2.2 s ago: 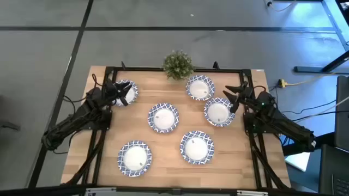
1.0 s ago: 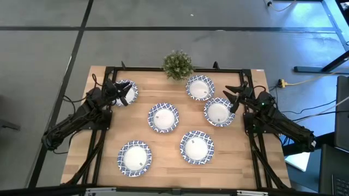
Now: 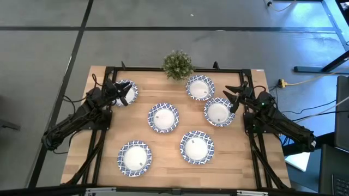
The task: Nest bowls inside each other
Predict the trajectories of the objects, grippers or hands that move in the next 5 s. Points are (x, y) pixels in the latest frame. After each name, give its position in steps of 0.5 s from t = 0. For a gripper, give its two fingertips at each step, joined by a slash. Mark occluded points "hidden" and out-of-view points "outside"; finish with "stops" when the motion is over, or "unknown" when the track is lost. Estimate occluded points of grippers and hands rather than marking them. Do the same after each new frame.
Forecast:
robot's right gripper: (223, 91)/(225, 87) (224, 90)/(226, 86) (224, 90)/(226, 86) (226, 88)/(228, 84) (224, 88)/(226, 84) (215, 84)/(218, 80) (207, 80)/(210, 77) (211, 81)/(215, 79) (213, 86)/(217, 84) (211, 89)/(215, 87) (211, 89)/(215, 87)

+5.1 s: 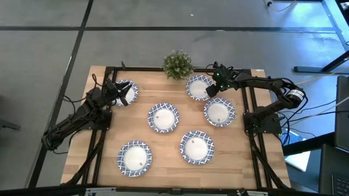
blue patterned paper bowl: (200, 88) (200, 89) (200, 89) (200, 90) (199, 90) (199, 89) (198, 91) (195, 98) (191, 105) (185, 111) (176, 112)
robot's right gripper: (211, 89)/(215, 87) (210, 90)/(214, 88) (209, 90)/(212, 89) (210, 90)/(211, 89) (210, 90)/(211, 89) (209, 89)/(210, 88) (208, 88)/(208, 88) (206, 80)/(206, 80) (202, 92)/(202, 92) (191, 103)/(191, 103) (183, 103)/(183, 103)

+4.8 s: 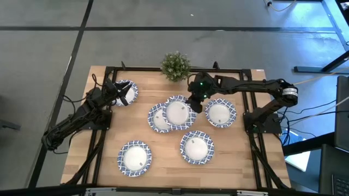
blue patterned paper bowl: (179, 112) (171, 111) (163, 114) (162, 115) (164, 116) stops
robot's right gripper: (186, 103)/(186, 103) (179, 104)/(179, 104) (169, 106)/(169, 106) (170, 106)/(170, 106) (171, 107)/(171, 106) (170, 107)/(171, 104) (169, 106)/(170, 102) (175, 100)/(175, 96) (194, 97)/(195, 93) (207, 106)/(209, 103) (213, 102)/(215, 99)

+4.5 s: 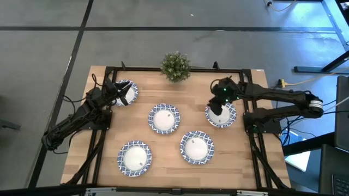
robot's right gripper: (207, 106)/(209, 103) (213, 102)/(215, 99) (219, 103)/(222, 101) (229, 106)/(233, 104) (230, 108)/(234, 107) (226, 116)/(229, 114) (219, 124)/(221, 121) (218, 128)/(220, 124) (221, 129)/(222, 125) (219, 129)/(220, 126) (218, 129)/(219, 125)

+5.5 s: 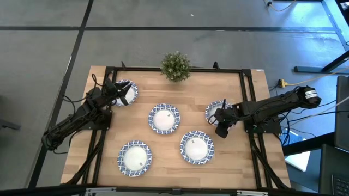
blue patterned paper bowl: (221, 114) (215, 109) (206, 104) (184, 104) (170, 111) (165, 120) stops
robot's right gripper: (218, 127)/(218, 127) (214, 124)/(214, 124) (205, 115)/(205, 115) (184, 115)/(184, 115) (170, 123)/(170, 122) (166, 128)/(166, 128) (166, 131)/(166, 127) (177, 131)/(177, 127) (185, 128)/(185, 124) (195, 136)/(195, 133) (197, 136)/(198, 132)

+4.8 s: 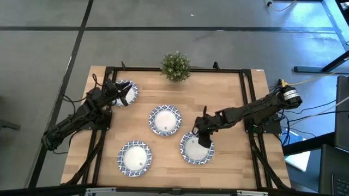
blue patterned paper bowl: (197, 147) (197, 147) (197, 147) (196, 147) (192, 144) (185, 138) (177, 130) (170, 122) (168, 122) (166, 124) (168, 127)
robot's right gripper: (197, 137)/(198, 134) (197, 134)/(198, 130) (199, 135)/(200, 131) (199, 134)/(199, 133) (196, 133)/(196, 133) (192, 127)/(192, 127) (183, 114)/(183, 113) (173, 110)/(173, 110) (168, 109)/(168, 109) (168, 108)/(168, 108) (169, 117)/(169, 117)

